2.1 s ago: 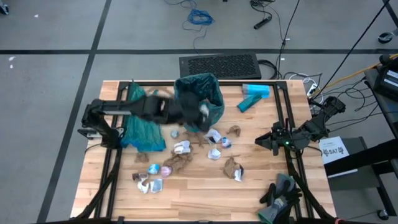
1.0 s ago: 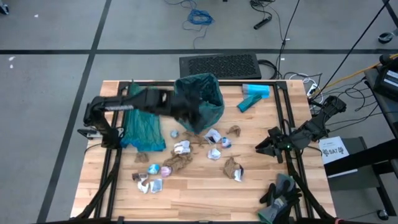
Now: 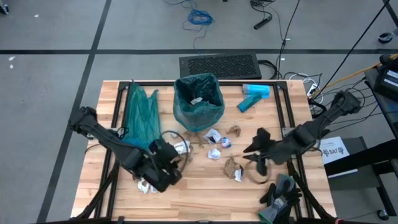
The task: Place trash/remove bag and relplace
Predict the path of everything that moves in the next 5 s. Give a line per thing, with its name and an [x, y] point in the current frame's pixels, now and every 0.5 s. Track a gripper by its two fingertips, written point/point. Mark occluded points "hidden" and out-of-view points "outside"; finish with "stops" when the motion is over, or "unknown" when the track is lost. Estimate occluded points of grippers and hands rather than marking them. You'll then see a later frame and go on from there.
white and black wrapper: [239, 174] [239, 174] [239, 174] [239, 174] hidden hidden hidden hidden hidden [196, 96] [193, 103]
robot's left gripper: [177, 153]/[181, 159] [164, 147]/[166, 152] [164, 157]/[165, 162] [172, 163]/[172, 169] [173, 162]/[173, 168] [173, 162]/[173, 168] [173, 165]/[173, 171] [179, 155]/[179, 160] [181, 149]/[181, 154] [181, 147]/[181, 153] [174, 146]/[174, 152]
robot's right gripper: [243, 156]/[243, 152] [240, 157]/[243, 155] [238, 160]/[241, 158] [241, 159]/[245, 158] [239, 167]/[247, 164] [237, 174]/[240, 173] [252, 160]/[252, 160] [233, 112]/[233, 112] [206, 89]/[206, 88] [199, 93]/[203, 88] [232, 98]/[237, 96]

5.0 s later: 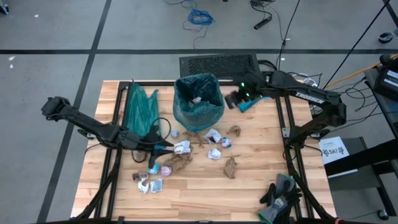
small brown paper wad: [234, 131] [234, 131] [234, 131] [234, 131] [241, 132] [248, 133] [224, 107] [198, 97] [202, 98] stops
robot's left gripper: [174, 146]/[174, 152] [167, 144]/[166, 149] stops
robot's right gripper: [232, 98]/[237, 96] [236, 124]/[241, 123] [235, 128]/[240, 128] [235, 130]/[239, 130] [241, 141]/[241, 141] [252, 131]/[252, 131] [216, 100]/[216, 100] [202, 93]/[205, 91] [218, 96]/[224, 93] [237, 129]/[244, 126] [229, 161]/[235, 160]

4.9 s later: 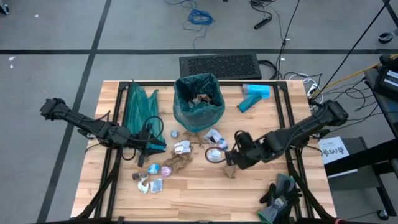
crumpled brown napkin: [231, 167] [231, 167] hidden hidden [209, 91] [200, 82] [194, 89] [189, 97] stops
robot's right gripper: [230, 157]/[237, 156] [228, 168]/[234, 167] [224, 172]/[225, 172] [222, 148]/[223, 148] [203, 99]/[203, 99] [195, 91]/[198, 89] [208, 94]/[213, 90] [238, 110]/[243, 107] [227, 137]/[231, 135] [222, 145]/[227, 143] [217, 146]/[221, 144]

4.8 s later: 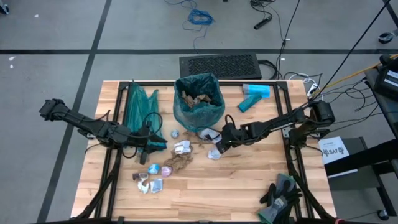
pink and blue paper ball: hidden hidden hidden hidden hidden [201, 87] [208, 97] stops
white paper ball: [214, 154] [213, 158] [212, 161] [213, 164] [213, 164] [213, 164] [213, 164] [213, 164] [213, 164] [213, 165] [207, 166]
robot's right gripper: [220, 144]/[224, 142] [214, 141]/[219, 139] [215, 149]/[219, 146] [218, 148]/[218, 148] [201, 104]/[201, 104] [203, 85]/[205, 83] [209, 90]/[214, 86] [226, 124]/[230, 119] [219, 155]/[224, 152] [214, 165]/[219, 162] [208, 168]/[209, 166]

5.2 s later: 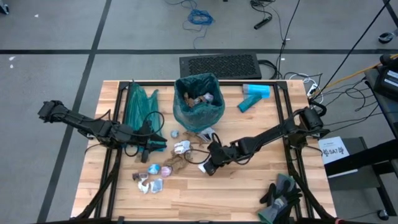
white paper ball: [204, 167] [196, 129] [192, 106] hidden [206, 98] stops
robot's left gripper: [167, 141]/[167, 147] [167, 141]/[167, 147] [167, 141]/[167, 147] [168, 141]/[167, 146] [168, 135]/[168, 139] [151, 130]/[153, 133] [149, 150]/[153, 151] [142, 157]/[147, 158] [142, 158]/[147, 158] [146, 157]/[149, 157] [167, 152]/[167, 152]
robot's right gripper: [206, 164]/[206, 164] [203, 137]/[203, 137] [199, 88]/[199, 88] [205, 88]/[208, 86] [223, 113]/[227, 110] [233, 151]/[238, 150] [233, 161]/[237, 158] [240, 170]/[243, 167] [241, 175]/[245, 172] stops

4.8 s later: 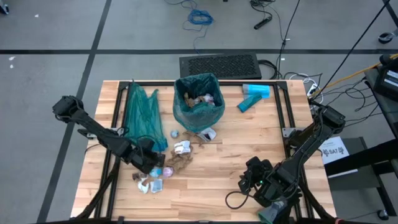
brown paper scrap: hidden hidden [189, 95] [197, 99] [195, 102] stops
blue paper ball: [155, 172] [155, 172] [155, 172] [155, 172] [155, 172] [155, 172] hidden [158, 170] [164, 170] [170, 143] [187, 101]
pink paper ball: [168, 172] [168, 172] [168, 172] [168, 172] [168, 172] [168, 172] [168, 172] [168, 172] [175, 174] stops
robot's left gripper: [159, 159]/[159, 159] [177, 127]/[177, 127] [190, 98]/[191, 98] [195, 100]/[197, 103] [181, 88]/[184, 92] [154, 137]/[158, 141] [150, 164]/[155, 167] [152, 169]/[157, 172] [164, 172]/[165, 173] [166, 147]/[167, 147] [185, 101]/[185, 102]
robot's right gripper: [240, 176]/[244, 173] [237, 170]/[241, 167] [236, 168]/[240, 166] [234, 164]/[238, 162] [233, 162]/[237, 160] [233, 163]/[237, 160] [232, 166]/[235, 163] [231, 169]/[234, 166] stops

